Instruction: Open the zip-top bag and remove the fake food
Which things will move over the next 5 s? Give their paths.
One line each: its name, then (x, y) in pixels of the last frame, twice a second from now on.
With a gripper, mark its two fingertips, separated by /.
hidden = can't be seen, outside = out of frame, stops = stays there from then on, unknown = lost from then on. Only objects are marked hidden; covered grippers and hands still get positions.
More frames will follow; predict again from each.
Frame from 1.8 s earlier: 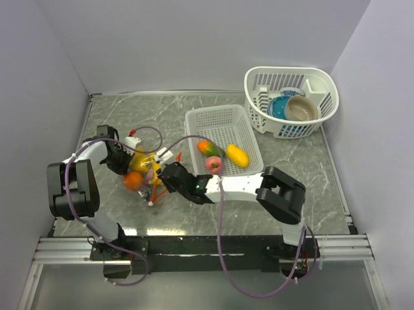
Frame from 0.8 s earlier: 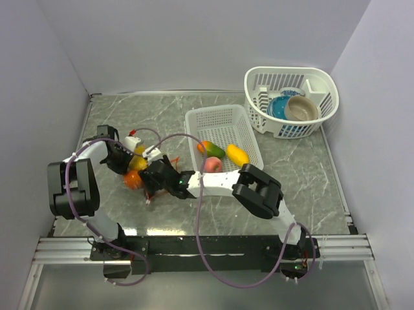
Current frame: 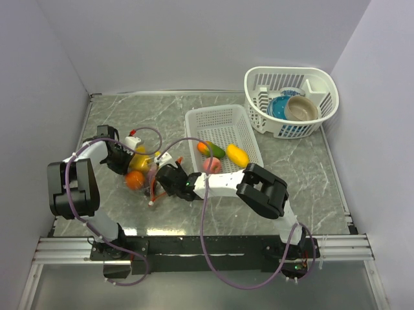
yellow banana: (157, 169) (157, 169) (171, 170) (178, 192) (180, 196) (179, 197) (195, 184) (223, 158) stops
robot's right gripper: (169, 185)/(179, 178) (166, 176)/(171, 172) (179, 181)/(183, 178) (195, 174)/(195, 174) (176, 194)/(189, 180) (178, 203)/(188, 190) (182, 179)/(188, 173) (214, 147)/(234, 141) (189, 169)/(199, 163) (172, 183)/(178, 178) (152, 187)/(168, 176)

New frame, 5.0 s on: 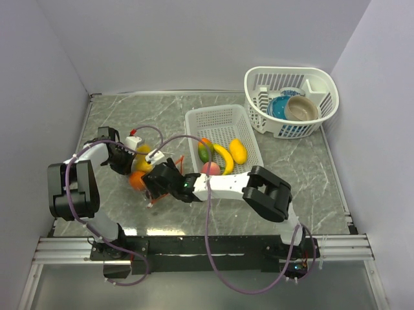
clear zip-top bag with orange zipper: (151, 174) (147, 174) (153, 173) (144, 167) (153, 163) (156, 166) (155, 168) (145, 172) (144, 171) (147, 172) (149, 174)
purple eggplant: (153, 183) hidden hidden (175, 174) (217, 140) (215, 141) hidden (216, 145) stops
round orange: (138, 181) (136, 180) (142, 181) (135, 174) (159, 172) (174, 174) (171, 176) (158, 181) (153, 182) (154, 184) (157, 187)
yellow bell pepper: (144, 163) (141, 162) (144, 163) (135, 159) (147, 158) (162, 163) (157, 167) (145, 171) (141, 171) (143, 172) (145, 173)
yellow lemon: (143, 152) (142, 152) (143, 152) (133, 145) (140, 144) (148, 152) (147, 152) (137, 153) (135, 153) (138, 153) (137, 158)
robot's left gripper: (130, 174)/(130, 174) (130, 174)/(130, 174) (128, 174)/(128, 174) (118, 160)/(118, 160) (129, 151)/(129, 151) (135, 153)/(135, 153) (132, 165)/(132, 165) (113, 170)/(113, 170) (113, 162)/(113, 162) (122, 168)/(122, 168) (122, 169)/(131, 174)
robot's right gripper: (152, 187)/(168, 176) (144, 187)/(161, 175) (165, 189)/(175, 183) (176, 184)/(186, 177) (212, 159)/(227, 153) (220, 162)/(240, 159) (222, 175)/(242, 171) (184, 168)/(204, 158) (165, 191)/(178, 177) (154, 194)/(168, 178) (153, 193)/(166, 179)

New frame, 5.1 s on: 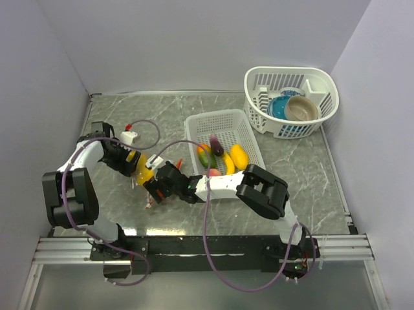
clear zip-top bag with orange zipper: (149, 175) (151, 176) (151, 177) (143, 169) (146, 170) (147, 172) (151, 173) (154, 173) (154, 175) (155, 175) (159, 174)
purple eggplant: (216, 145) (216, 145) (216, 145) (220, 146) (221, 144) (222, 142) stops
round orange: (158, 187) (160, 188) (166, 190) (202, 169) (224, 164) stops
yellow bell pepper: (146, 174) (147, 175) (149, 176) (144, 171) (151, 173) (153, 174) (152, 173) (152, 171) (153, 173) stops
yellow lemon: (136, 159) (139, 160) (140, 160) (135, 155) (145, 158) (146, 160) (147, 160) (151, 158) stops
robot's left gripper: (119, 166)/(135, 174) (124, 169)/(138, 176) (130, 173)/(130, 173) (126, 157)/(126, 157) (132, 158)/(132, 158) (130, 161)/(130, 161) (136, 169)/(136, 169) (144, 171)/(144, 171) (144, 172)/(144, 172) (146, 172)/(146, 172) (149, 176)/(149, 176)
robot's right gripper: (152, 193)/(166, 179) (152, 193)/(165, 180) (159, 194)/(172, 182) (187, 173)/(204, 163) (210, 152)/(231, 147) (173, 182)/(180, 176) (154, 187)/(169, 173) (152, 181)/(168, 169) (164, 187)/(177, 179) (158, 191)/(174, 180) (151, 180)/(168, 168)

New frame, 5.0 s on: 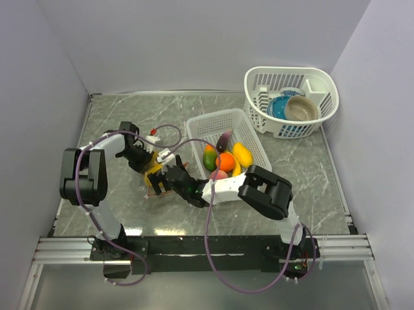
clear zip-top bag with orange zipper: (159, 174) (157, 175) (156, 176) (152, 172) (154, 166) (155, 170) (152, 169) (149, 175) (153, 174) stops
yellow bell pepper: (155, 174) (157, 179) (167, 184) (190, 170) hidden (250, 168) stops
yellow lemon: (154, 160) (154, 163) (156, 161) (149, 157) (154, 159) (154, 164) (155, 167) stops
robot's left gripper: (148, 175)/(148, 175) (149, 177)/(149, 177) (147, 174)/(147, 174) (139, 170)/(139, 170) (141, 154)/(141, 154) (141, 159)/(141, 159) (140, 151)/(140, 151) (140, 159)/(140, 159) (138, 169)/(138, 169) stops
robot's right gripper: (152, 180)/(169, 168) (147, 181)/(162, 169) (161, 189)/(174, 178) (187, 170)/(203, 162) (222, 148)/(244, 147) (181, 176)/(198, 166) (173, 182)/(188, 172) (161, 189)/(176, 177) (165, 190)/(180, 179) (158, 187)/(172, 177) (161, 184)/(161, 184)

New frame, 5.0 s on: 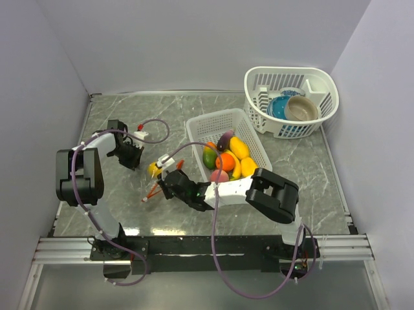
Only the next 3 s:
clear zip-top bag with orange zipper: (154, 174) (154, 169) (152, 169) (151, 168) (154, 173) (153, 169) (166, 160)
yellow lemon: (157, 170) (155, 169) (151, 167) (150, 170) (155, 176) (178, 167) (226, 147)
robot's left gripper: (139, 170)/(139, 170) (139, 170)/(139, 170) (139, 170)/(139, 170) (143, 171)/(143, 171) (145, 172)/(145, 172) (139, 171)/(139, 171) (141, 146)/(153, 151)
robot's right gripper: (160, 185)/(161, 184) (149, 174)/(166, 163) (144, 174)/(160, 163) (141, 177)/(157, 166) (147, 183)/(162, 172) (167, 172)/(183, 162) (215, 141)/(236, 140)

